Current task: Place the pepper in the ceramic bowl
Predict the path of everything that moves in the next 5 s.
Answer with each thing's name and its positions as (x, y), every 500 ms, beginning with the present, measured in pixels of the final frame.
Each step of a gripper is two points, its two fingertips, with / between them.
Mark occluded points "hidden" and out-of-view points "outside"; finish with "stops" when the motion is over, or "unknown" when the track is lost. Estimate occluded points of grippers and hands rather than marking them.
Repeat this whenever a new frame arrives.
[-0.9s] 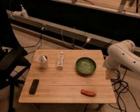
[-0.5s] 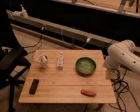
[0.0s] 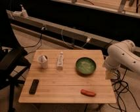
robot's right gripper: (107, 80)/(104, 67) (107, 80)/(104, 67) (107, 80)/(104, 67) (107, 80)/(104, 67) (107, 80)/(104, 67) (103, 78)/(101, 69) (104, 78)/(102, 69) (103, 79)/(101, 70) (104, 79)/(102, 69) (106, 79)/(103, 70) (106, 79)/(103, 70)

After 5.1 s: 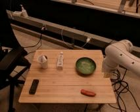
robot's right gripper: (106, 80)/(103, 70) (105, 80)/(102, 70) (105, 80)/(102, 71) (106, 81)/(103, 72) (105, 80)/(102, 71) (105, 81)/(102, 71) (106, 81)/(102, 71) (106, 81)/(103, 72) (106, 82)/(102, 70) (103, 87)/(98, 72) (100, 89)/(96, 76)

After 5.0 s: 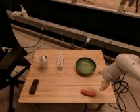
robot's right gripper: (100, 89)/(96, 76) (99, 88)/(96, 79) (92, 89)/(89, 80) (95, 90)/(92, 81) (92, 92)/(88, 83) (95, 94)/(90, 81) (92, 92)/(88, 83) (94, 95)/(88, 82) (95, 98)/(88, 82) (93, 100)/(88, 86) (92, 97)/(89, 88)

